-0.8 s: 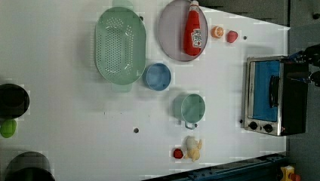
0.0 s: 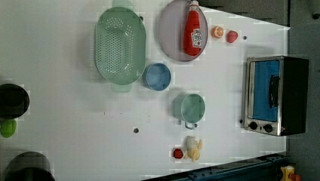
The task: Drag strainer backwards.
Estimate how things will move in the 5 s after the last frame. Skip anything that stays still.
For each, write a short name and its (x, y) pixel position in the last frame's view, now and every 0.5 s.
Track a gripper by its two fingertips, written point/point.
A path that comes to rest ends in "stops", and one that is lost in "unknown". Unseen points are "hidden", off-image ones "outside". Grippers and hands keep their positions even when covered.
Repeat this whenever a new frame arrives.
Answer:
green oval strainer: (121, 46) (121, 46) (121, 46) (121, 46) (121, 46) (122, 53) (123, 62) (124, 74) (125, 84) (126, 98) (126, 110)
black robot gripper: outside outside (155, 72)/(168, 97) (142, 59)/(149, 85) (129, 50)/(131, 76) (116, 59)/(118, 84) (111, 69)/(114, 94) (114, 81)/(118, 106) (115, 91)/(120, 117) (115, 105)/(121, 131) (113, 116)/(119, 142)

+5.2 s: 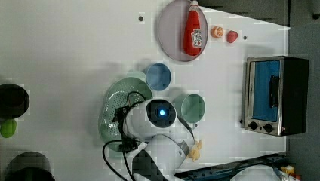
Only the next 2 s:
green oval strainer: (126, 115) (125, 123) stops
black robot gripper: (112, 121)/(119, 147) (110, 130)/(117, 155) (111, 124)/(118, 151) (144, 101)/(154, 129) (178, 86)/(190, 115)

